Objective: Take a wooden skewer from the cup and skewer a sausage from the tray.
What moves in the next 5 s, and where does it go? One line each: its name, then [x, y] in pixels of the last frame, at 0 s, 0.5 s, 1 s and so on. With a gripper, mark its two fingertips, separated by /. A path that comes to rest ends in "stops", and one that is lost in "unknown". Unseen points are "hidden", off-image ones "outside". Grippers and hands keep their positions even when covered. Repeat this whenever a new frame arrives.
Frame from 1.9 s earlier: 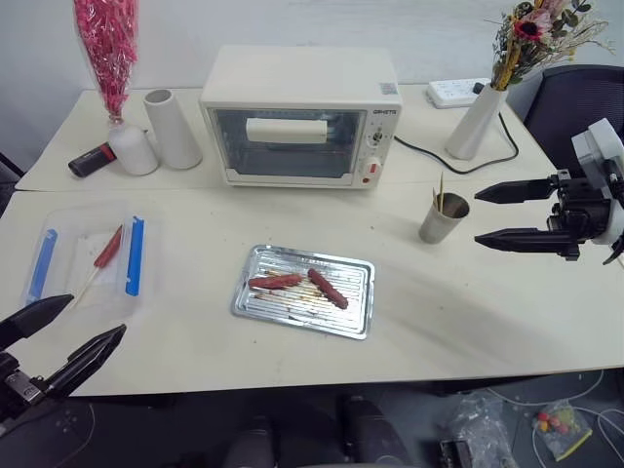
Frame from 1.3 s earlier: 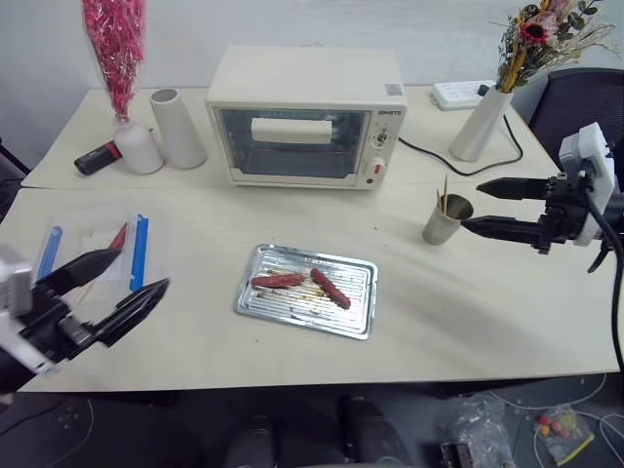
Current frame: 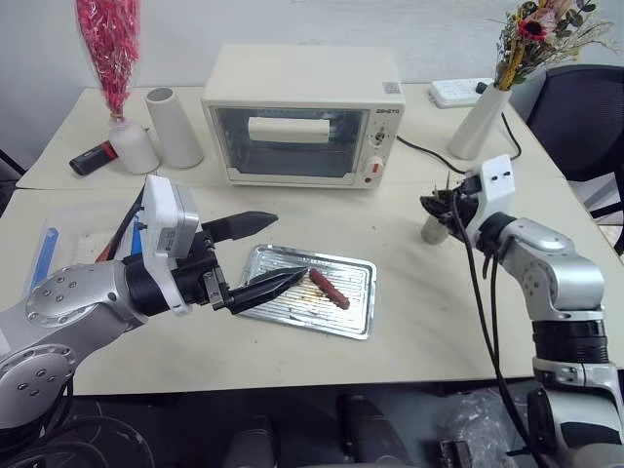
wooden skewer: [445, 204] [440, 208] [451, 158] [375, 177] [371, 170] [339, 189] [332, 192] [336, 184] [321, 188] [279, 204] [243, 234]
wooden skewer: [440, 210] [445, 211] [457, 215] hidden hidden hidden hidden hidden hidden hidden [479, 217]
left gripper: [278, 216]/[308, 268] [277, 211]/[307, 262] [294, 209]/[323, 256] [305, 184]/[339, 222] [310, 185]/[345, 219] [315, 176]/[351, 209] [322, 174]/[348, 200] [329, 179]/[339, 189] [312, 188]/[316, 193] [263, 206]/[266, 211] [229, 233]/[231, 239]
right gripper: [434, 194]/[420, 199] [431, 190]/[427, 193] [454, 116]/[452, 120] [388, 136]/[386, 140] [392, 134]/[390, 138] [360, 153]/[358, 157] [352, 158]/[350, 162] [354, 152]/[351, 157] [359, 165]/[353, 173] [366, 202]/[355, 219] [374, 240]/[357, 273]

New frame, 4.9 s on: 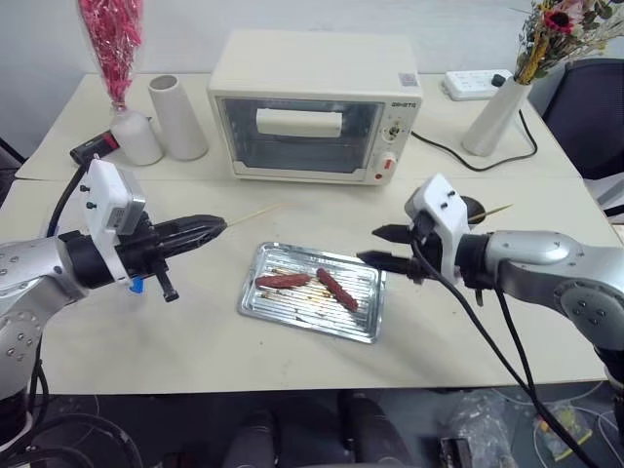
wooden skewer: [246, 217] [249, 245] [253, 253] [251, 251] [252, 251] [244, 266] [241, 258] [239, 253] [244, 261] [258, 282] [261, 283]
wooden skewer: [477, 217] [475, 217] [470, 216] [469, 216] [470, 215] [464, 215] [467, 214] [464, 214] stops
red sausage: [337, 290] [337, 288] [334, 286] [332, 285] [332, 284] [331, 285] [331, 284] [329, 283] [334, 275] [348, 265] [343, 281]
left gripper: [224, 220]/[226, 226] [229, 245]/[232, 251] [229, 253]/[232, 259] [227, 251]/[230, 257] [228, 250]/[231, 255] [224, 263]/[226, 270] [219, 256]/[221, 263] [220, 252]/[222, 258] [225, 258]/[227, 265] [236, 278]/[237, 285] [239, 278]/[240, 285]
right gripper: [371, 232]/[356, 255] [361, 263]/[342, 289] [343, 279]/[326, 301] [331, 276]/[321, 293] [332, 275]/[325, 290] [340, 246]/[337, 258] [325, 269]/[321, 286] [322, 272]/[318, 285] [326, 267]/[323, 279] [337, 259]/[336, 273] [332, 275]/[331, 288]

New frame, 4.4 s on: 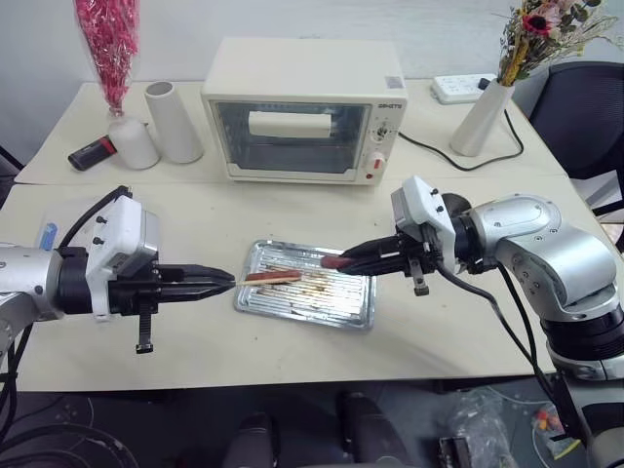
wooden skewer: [257, 282] [261, 283] [263, 284] [263, 283] [262, 286] [261, 284] [260, 283] [263, 282] [273, 280] [280, 277] [220, 253]
red sausage: [349, 262] [344, 278] [339, 290] [333, 285] [337, 282] [335, 281] [334, 281] [330, 281] [326, 280] [324, 278] [257, 238]
left gripper: [235, 278]/[236, 285] [238, 278]/[239, 285] [241, 278]/[242, 285] [241, 278]/[242, 285] [239, 280]/[240, 288] [238, 278]/[239, 286] [237, 277]/[237, 285] [239, 276]/[239, 284] [250, 273]/[250, 281] [258, 270]/[258, 278] [202, 255]/[204, 261]
right gripper: [338, 256]/[336, 270] [333, 272]/[332, 285] [328, 283]/[327, 297] [323, 279]/[322, 293] [327, 275]/[325, 289] [325, 274]/[323, 289] [324, 274]/[322, 289] [319, 275]/[317, 289] [315, 274]/[313, 288] [308, 271]/[312, 297] [323, 203]/[323, 240]

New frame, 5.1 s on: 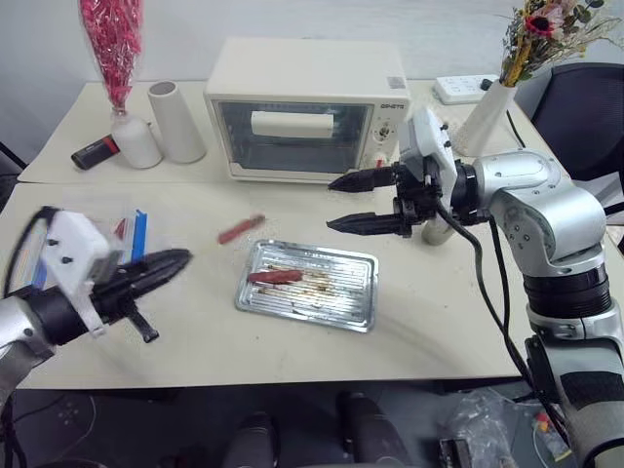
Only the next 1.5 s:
wooden skewer: [206, 247] [75, 250] [90, 270] [98, 277]
red sausage: [241, 229] [93, 229] [86, 249] [87, 255]
left gripper: [188, 252]/[191, 257] [62, 261]/[68, 264] [30, 259]/[79, 266] [10, 260]/[77, 268]
right gripper: [328, 186]/[327, 224] [326, 182]/[325, 236] [336, 189]/[336, 242] [357, 194]/[357, 247]

